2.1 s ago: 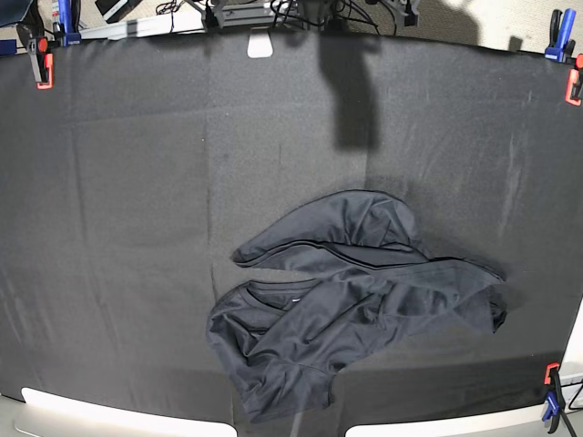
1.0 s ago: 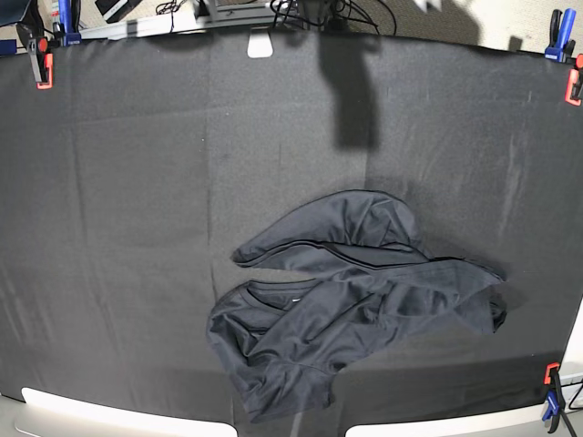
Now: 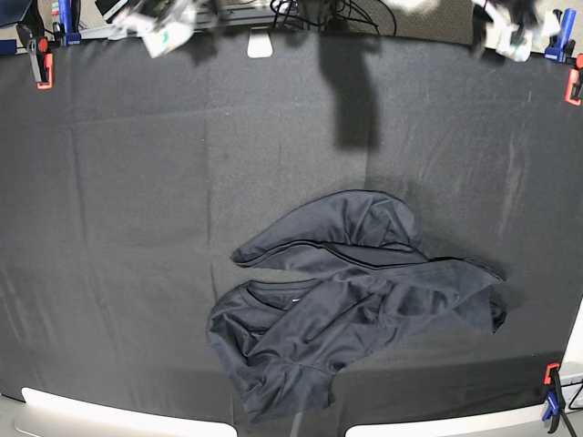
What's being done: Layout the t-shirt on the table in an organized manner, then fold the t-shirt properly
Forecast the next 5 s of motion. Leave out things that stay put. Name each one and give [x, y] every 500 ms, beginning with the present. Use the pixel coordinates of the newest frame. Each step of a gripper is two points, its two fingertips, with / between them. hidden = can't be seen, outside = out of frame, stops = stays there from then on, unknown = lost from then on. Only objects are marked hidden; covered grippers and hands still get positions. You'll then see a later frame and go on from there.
dark navy t-shirt: [344, 299] [344, 299] [344, 299] [344, 299] [344, 299] [344, 299] [344, 299] [344, 300] [366, 282] [373, 253] [373, 249]
robot's left gripper: [494, 72]/[475, 64] [506, 153]/[486, 144] [511, 179]/[491, 171] stops
robot's right gripper: [219, 38]/[197, 50] [195, 145]/[161, 162] [197, 220]/[162, 239] [316, 247]/[290, 275] [390, 270]/[372, 298] [400, 251]/[391, 271] [391, 264]/[384, 278] [421, 288]/[420, 289] [511, 201]/[510, 202] [522, 172]/[508, 216] [420, 328]/[391, 354]

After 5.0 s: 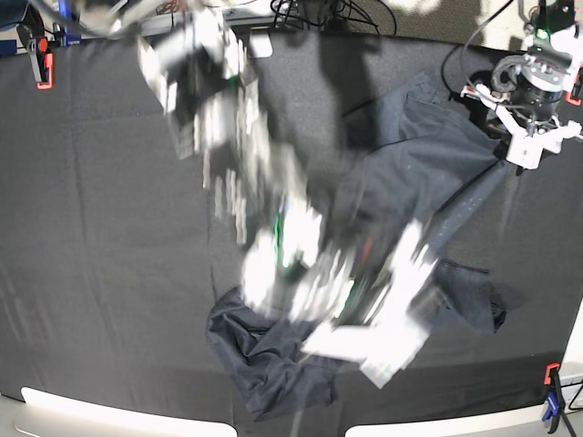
dark navy t-shirt: [373, 249] [373, 252] [372, 256] [372, 259] [372, 259] [372, 259] [372, 257] [372, 257] [371, 258] [367, 250] [359, 228]
robot's left gripper: [512, 175]/[492, 167] [511, 175]/[491, 167] [471, 162]/[471, 162] [392, 122]/[392, 122] [404, 143]/[401, 140] [405, 142]/[402, 139] [410, 139]/[407, 136] stops
robot's right gripper: [420, 328]/[391, 354] [349, 352]/[322, 364] [376, 331]/[351, 344] [362, 328]/[338, 344] [377, 318]/[352, 329] [371, 300]/[370, 300] [349, 301]/[349, 301] [423, 260]/[403, 283] [398, 242]/[398, 242] [375, 248]/[374, 249] [330, 113]/[330, 113]

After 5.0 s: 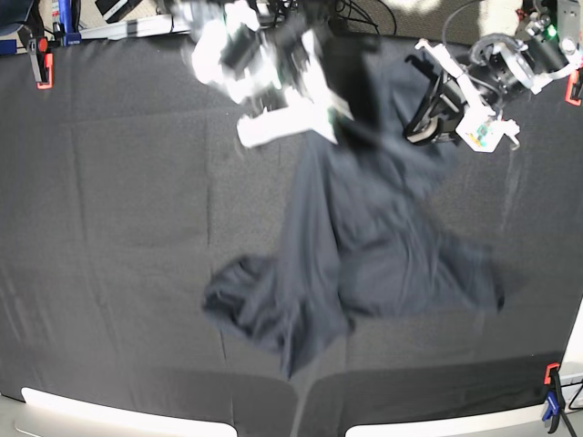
dark navy t-shirt: [359, 228] [359, 220] [359, 220] [359, 220] [359, 220] [355, 225] [346, 225] [343, 224] stops
robot's right gripper: [330, 113]/[330, 113] [347, 131]/[330, 156] [366, 288]/[343, 304] [338, 298]/[318, 311] [363, 286]/[343, 298] [335, 287]/[333, 288] [303, 313]/[302, 314] [319, 289]/[304, 300] [302, 287]/[288, 298] [283, 307]/[266, 315] [291, 325]/[275, 332]

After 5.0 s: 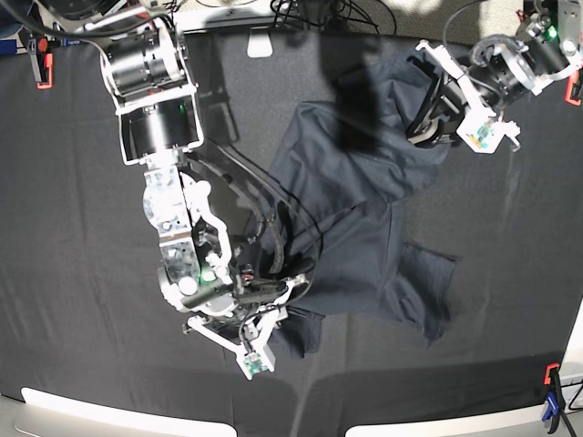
dark navy t-shirt: [339, 222] [339, 222] [339, 222] [337, 220] [337, 220] [337, 220] [335, 218] [322, 203] [295, 182] stops
robot's right gripper: [292, 325]/[275, 332] [284, 308]/[274, 312] [272, 328]/[271, 328] [188, 230]/[188, 230] [222, 229]/[195, 238] [246, 297]/[219, 308] [240, 283]/[231, 287] [190, 223]/[188, 223] [132, 130]/[130, 130] [178, 166]/[162, 171] [224, 241]/[207, 251]

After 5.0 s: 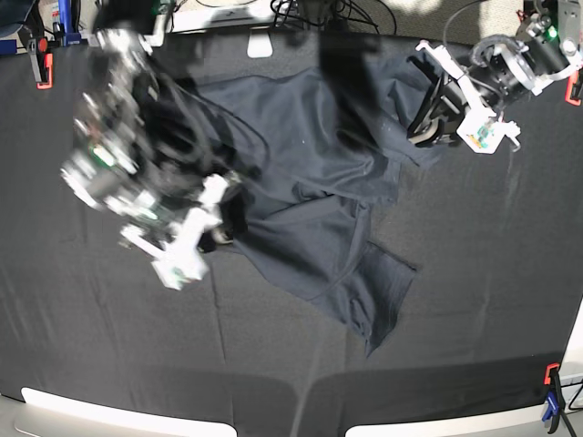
dark navy t-shirt: [293, 180] [293, 180] [292, 180] [291, 180] [291, 180] [291, 180] [291, 180] [285, 175] [278, 169] [271, 164] [271, 164]
robot's left gripper: [414, 142]/[411, 139] [414, 142]/[411, 139] [414, 142]/[411, 139] [414, 142]/[411, 139] [414, 142]/[411, 139] [414, 142]/[411, 139] [414, 142]/[411, 139] [413, 142]/[410, 139] [413, 142]/[410, 139] [435, 177]/[422, 167] [422, 207]/[408, 199]
robot's right gripper: [226, 241]/[210, 250] [223, 236]/[208, 243] [216, 249]/[201, 255] [188, 257]/[173, 263] [188, 237]/[173, 241] [200, 229]/[186, 233] [168, 230]/[167, 231] [76, 129]/[75, 129] [63, 142]/[47, 145] [52, 207]/[36, 210] [131, 203]/[114, 211]

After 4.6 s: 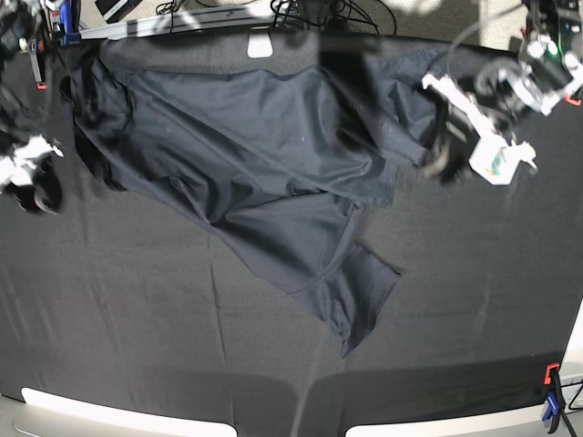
dark navy t-shirt: [271, 164] [271, 164] [271, 164] [271, 164] [271, 164] [271, 163] [277, 166] [304, 185] [350, 217] [350, 218] [338, 206]
robot's left gripper: [439, 184]/[424, 173] [409, 201]/[395, 193] [392, 208]/[380, 197] [390, 208]/[376, 196] [382, 195]/[368, 185] [365, 181]/[361, 178] [376, 228]/[375, 227] [415, 313]/[414, 312] [537, 430]/[536, 429] [531, 317]/[530, 317] [516, 155]/[514, 155]
robot's right gripper: [59, 213]/[43, 216] [132, 203]/[115, 211] [130, 205]/[113, 213] [130, 206]/[114, 213] [130, 205]/[114, 213] [130, 206]/[114, 213] [130, 210]/[114, 218] [133, 205]/[116, 213] [135, 206]/[118, 214] [135, 211]/[118, 219] [130, 184]/[104, 193]

